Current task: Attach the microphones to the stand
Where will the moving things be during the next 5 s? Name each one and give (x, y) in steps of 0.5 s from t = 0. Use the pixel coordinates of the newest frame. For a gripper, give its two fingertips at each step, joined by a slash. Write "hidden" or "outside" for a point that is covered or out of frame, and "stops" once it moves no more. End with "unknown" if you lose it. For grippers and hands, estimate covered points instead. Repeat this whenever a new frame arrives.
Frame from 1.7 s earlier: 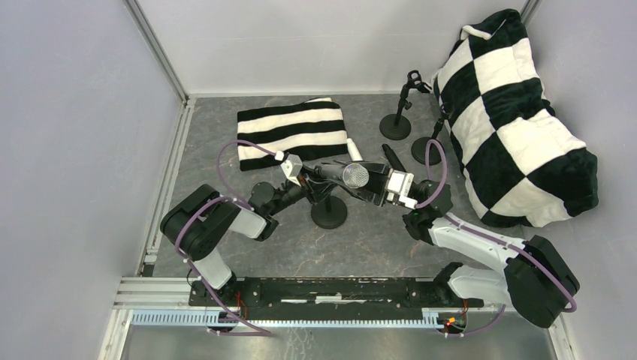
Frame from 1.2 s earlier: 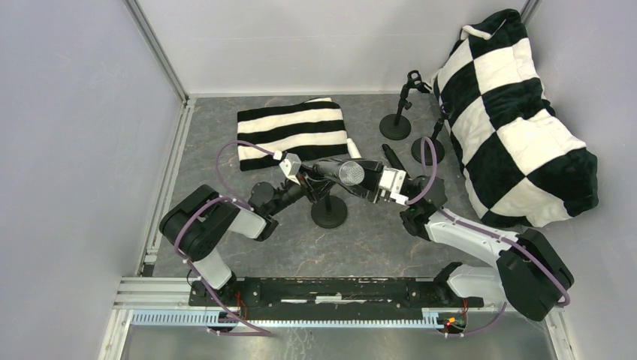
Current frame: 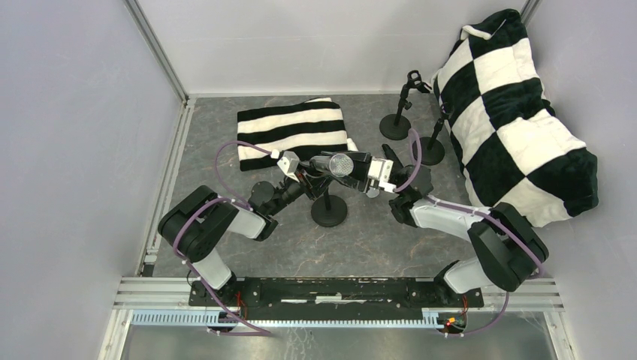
grey microphone: (329, 163) (328, 163) (326, 163) (328, 166) (328, 175) (326, 177) (322, 176) (301, 169) (261, 148) (227, 126) (208, 111)
black round-base microphone stand: (326, 198) (326, 198) (325, 198) (325, 199) (326, 205) (324, 207) (317, 205) (298, 199) (263, 182) (232, 164) (215, 150)
robot's left gripper: (334, 170)/(338, 174) (334, 169)/(338, 174) (335, 172)/(340, 177) (337, 174)/(341, 179) (340, 183)/(343, 189) (335, 181)/(339, 187) (328, 178)/(333, 183) (302, 173)/(308, 176) (254, 153)/(261, 153) (212, 139)/(219, 137) (198, 124)/(206, 122)
robot's right gripper: (318, 167)/(322, 154) (316, 167)/(320, 153) (315, 168)/(318, 155) (317, 168)/(320, 156) (329, 186)/(336, 164) (348, 194)/(358, 171) (358, 184)/(373, 163) (360, 187)/(376, 168) stops

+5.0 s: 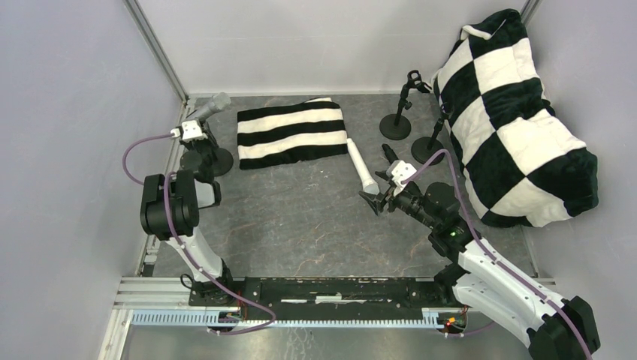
black round-base microphone stand: (400, 108) (400, 108) (400, 108) (400, 108) (400, 108) (400, 108) (400, 108) (400, 108) (401, 105) (399, 108) (374, 111)
robot's left gripper: (199, 122)/(207, 121) (199, 127)/(214, 124) (194, 143)/(217, 136) (200, 154)/(224, 141) (216, 176)/(240, 164) (235, 186)/(261, 179) stops
robot's right gripper: (360, 191)/(375, 172) (360, 191)/(375, 171) (365, 185)/(383, 168) (383, 175)/(407, 167) (397, 139)/(424, 135) (392, 117)/(417, 115) (396, 102)/(418, 100) (397, 94)/(416, 91) (400, 90)/(407, 89) (399, 93)/(406, 92) (385, 85)/(392, 83)

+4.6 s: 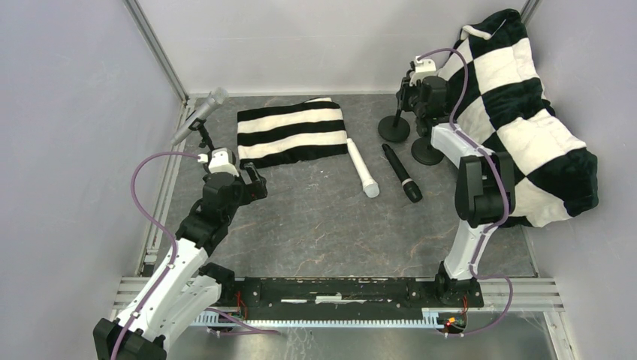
black round-base microphone stand: (398, 108) (370, 112) (331, 177) (315, 195) (304, 194) (307, 189) stops
robot's right gripper: (400, 92)/(407, 91) (376, 90)/(383, 87) (319, 166)/(324, 160) (307, 189)/(310, 181) (297, 187)/(297, 179) (303, 188)/(304, 166) (332, 183)/(344, 163) (362, 164)/(382, 156) (358, 170)/(375, 163) (359, 172)/(369, 167) (362, 163)/(369, 159)

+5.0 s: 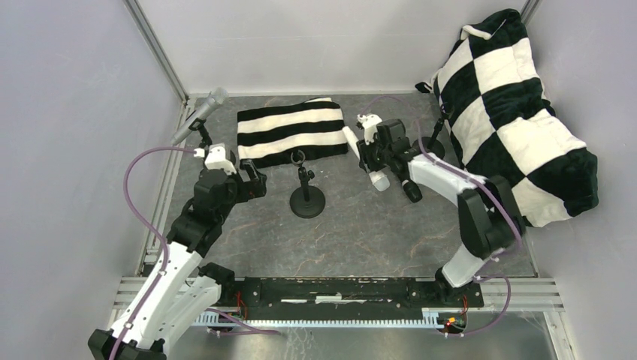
white microphone: (366, 159) (374, 136) (340, 161) (336, 167) (337, 170) (340, 172) (332, 165) (324, 157) (316, 150) (313, 148) (319, 147)
robot's left gripper: (237, 181)/(263, 176) (239, 153)/(268, 154) (247, 129)/(275, 142) (278, 133)/(297, 151) (311, 154)/(326, 176) (328, 168)/(338, 185) (332, 175)/(337, 184) (321, 167)/(328, 176) (307, 151)/(316, 159) stops
robot's right gripper: (362, 164)/(369, 160) (369, 145)/(378, 137) (344, 159)/(348, 148) (334, 167)/(334, 159) (338, 166)/(338, 160) (340, 168)/(340, 162) (340, 169)/(340, 162) (350, 175)/(354, 162) (355, 168)/(374, 150) (353, 141)/(374, 132) (328, 142)/(336, 140)

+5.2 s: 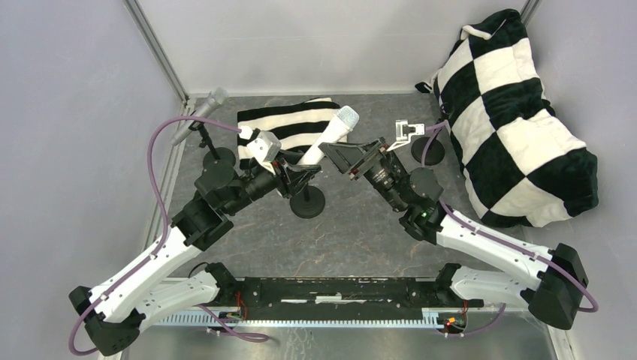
white microphone: (320, 147) (325, 150) (325, 150) (328, 151) (355, 150) (391, 155) (401, 167) (403, 169) (404, 169) (402, 169) (398, 167)
robot's left gripper: (313, 157)/(320, 166) (316, 159)/(324, 168) (317, 159)/(324, 168) (317, 160)/(324, 168) (299, 155)/(321, 173) (277, 159)/(297, 163) (287, 170)/(304, 176) (297, 170)/(311, 176) (307, 168)/(315, 173) (312, 171)/(315, 173) (314, 171)/(319, 175)
robot's right gripper: (322, 143)/(329, 141) (320, 135)/(324, 135) (317, 135)/(320, 135) (313, 134)/(316, 134) (348, 127)/(353, 126) (382, 140)/(392, 139) (391, 150)/(402, 149) (392, 153)/(403, 152) (392, 154)/(402, 154) (390, 154)/(401, 153) (382, 154)/(393, 150)

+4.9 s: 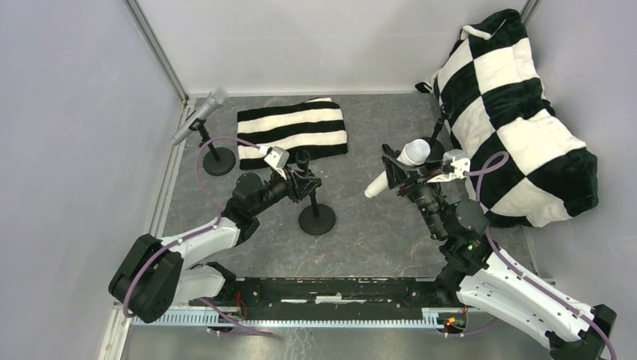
white microphone: (398, 167) (397, 168) (396, 170) (394, 171) (391, 173) (391, 172) (378, 165) (355, 154) (339, 155) (333, 157) (330, 157)
robot's left gripper: (315, 174)/(319, 177) (310, 165)/(316, 168) (302, 173)/(320, 181) (301, 170)/(322, 180) (304, 166)/(320, 175) (310, 167)/(318, 171) (314, 169)/(321, 173) (317, 171)/(323, 175) stops
robot's right gripper: (384, 154)/(395, 150) (382, 155)/(393, 150) (381, 157)/(392, 152) (376, 160)/(387, 155) (375, 162)/(386, 156) (375, 162)/(385, 156) (361, 157)/(371, 149) (336, 149)/(344, 136) (321, 152)/(328, 138) (314, 154)/(321, 141) (311, 154)/(318, 141)

